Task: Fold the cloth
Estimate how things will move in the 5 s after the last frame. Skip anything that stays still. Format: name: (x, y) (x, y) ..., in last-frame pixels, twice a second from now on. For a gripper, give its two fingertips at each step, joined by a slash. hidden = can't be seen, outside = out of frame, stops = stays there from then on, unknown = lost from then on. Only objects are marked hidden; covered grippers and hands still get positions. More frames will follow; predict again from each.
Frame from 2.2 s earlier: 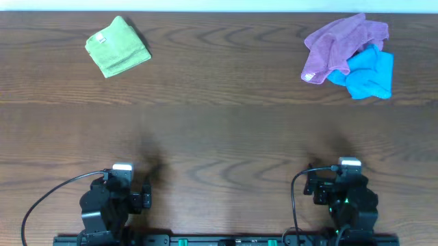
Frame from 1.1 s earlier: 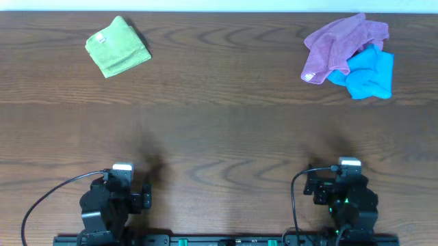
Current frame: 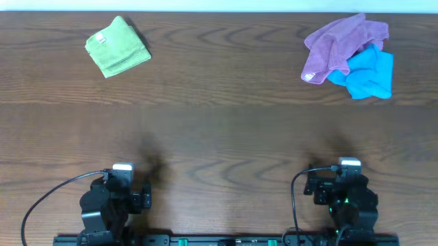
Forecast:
purple cloth with white tag: (333, 48) (333, 48) (333, 48) (333, 48) (333, 48) (333, 48) (333, 48) (333, 48) (326, 52) (284, 80) (229, 140)
robot's right gripper: (310, 166)/(345, 167) (328, 139)/(367, 147) (340, 67)/(379, 76) (340, 35)/(374, 43) (331, 39)/(363, 45) (325, 49)/(351, 53) (324, 50)/(348, 54) (334, 52)/(334, 52) (342, 45)/(342, 45) (278, 73)/(278, 73) (228, 134)/(228, 134)

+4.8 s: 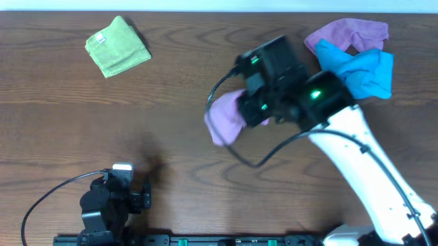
purple cloth with white tag: (234, 115) (221, 177) (233, 133) (245, 89) stops
robot's right gripper: (239, 109)/(239, 109) (229, 167)/(229, 167) (242, 95)/(250, 93) (251, 98)/(283, 90) (267, 104)/(292, 99) (272, 103)/(295, 99) (267, 113)/(286, 106) (267, 115)/(284, 108) (277, 110)/(298, 101) (273, 105)/(293, 94) (269, 110)/(287, 100)

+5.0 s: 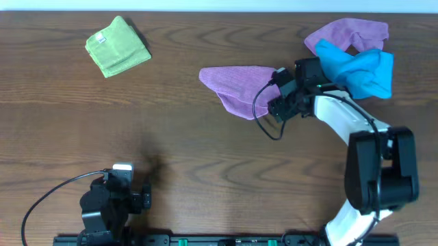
purple cloth with white tag: (245, 90) (245, 90) (248, 91) (251, 93) (251, 95) (241, 105) (230, 134) (235, 151) stops
robot's left gripper: (114, 173)/(147, 176) (114, 173)/(147, 176) (114, 173)/(147, 176) (134, 162)/(165, 170) (144, 160)/(170, 165) (149, 158)/(173, 165) (149, 161)/(172, 165) (150, 163)/(171, 163) (158, 152)/(178, 141) (177, 137)/(195, 123) (192, 136)/(209, 121)
robot's right gripper: (269, 110)/(287, 100) (271, 109)/(279, 104) (275, 116)/(275, 116) (271, 84)/(271, 84) (271, 69)/(271, 69) (253, 103)/(253, 103) (246, 160)/(246, 160) (230, 156)/(254, 138) (224, 149)/(250, 131) stops

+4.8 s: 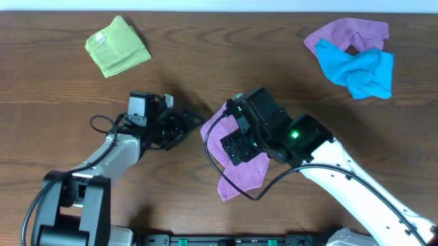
purple cloth with white tag: (235, 151) (235, 151) (233, 151) (227, 150) (221, 150) (217, 150) stops
robot's left gripper: (187, 134)/(205, 120) (197, 136)/(214, 122) (208, 134)/(219, 125) (215, 129)/(215, 129) (192, 118)/(193, 117) (183, 131)/(183, 131) (176, 133)/(177, 133) stops
robot's right gripper: (224, 148)/(250, 131) (224, 148)/(250, 131) (223, 148)/(250, 131) (225, 149)/(252, 132) (233, 161)/(259, 143) (239, 189)/(262, 174) (230, 197)/(252, 188) (230, 194)/(253, 192) (228, 186)/(249, 185) (230, 180)/(242, 181) (232, 181)/(241, 181)

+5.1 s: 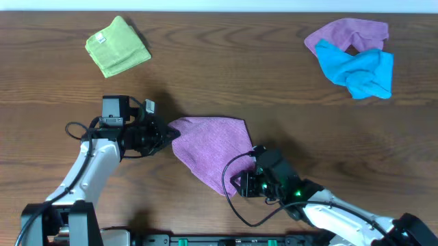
purple cloth with white tag: (215, 150) (214, 150) (212, 146) (214, 150) (216, 149) (216, 133) (226, 115) stops
robot's left gripper: (178, 134)/(179, 134) (180, 133)/(180, 133) (179, 117)/(179, 117) (176, 126)/(177, 126) (171, 124)/(172, 124) (176, 104)/(177, 104) (181, 90)/(182, 90) (170, 96)/(189, 82) (167, 126)/(186, 109) (168, 126)/(187, 112) (177, 119)/(195, 106)
robot's right gripper: (232, 181)/(241, 181) (235, 178)/(235, 178) (246, 178)/(246, 178) (253, 167)/(253, 167) (262, 158)/(262, 158) (260, 124)/(260, 124) (266, 99)/(267, 99) (262, 104)/(280, 105) (274, 120)/(293, 125) (271, 119)/(286, 125) (267, 121)/(281, 126)

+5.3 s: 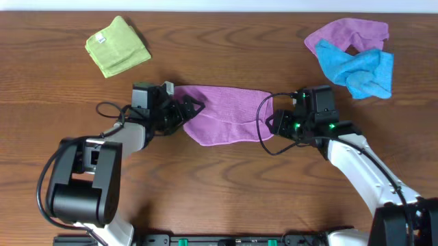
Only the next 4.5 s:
robot's left gripper: (188, 118)/(205, 106) (198, 124)/(211, 112) (202, 136)/(214, 121) (204, 138)/(215, 123) (203, 147)/(218, 134) (212, 144)/(213, 143) (202, 144)/(202, 144) (198, 143)/(198, 143) (192, 140)/(193, 139) (192, 139)/(193, 139)
robot's right gripper: (267, 121)/(280, 126) (267, 122)/(280, 127) (268, 125)/(282, 130) (269, 125)/(283, 130) (270, 125)/(284, 130) (274, 124)/(289, 128) (274, 127)/(288, 131) (269, 122)/(278, 125) (263, 131)/(272, 133) (264, 139)/(266, 139)

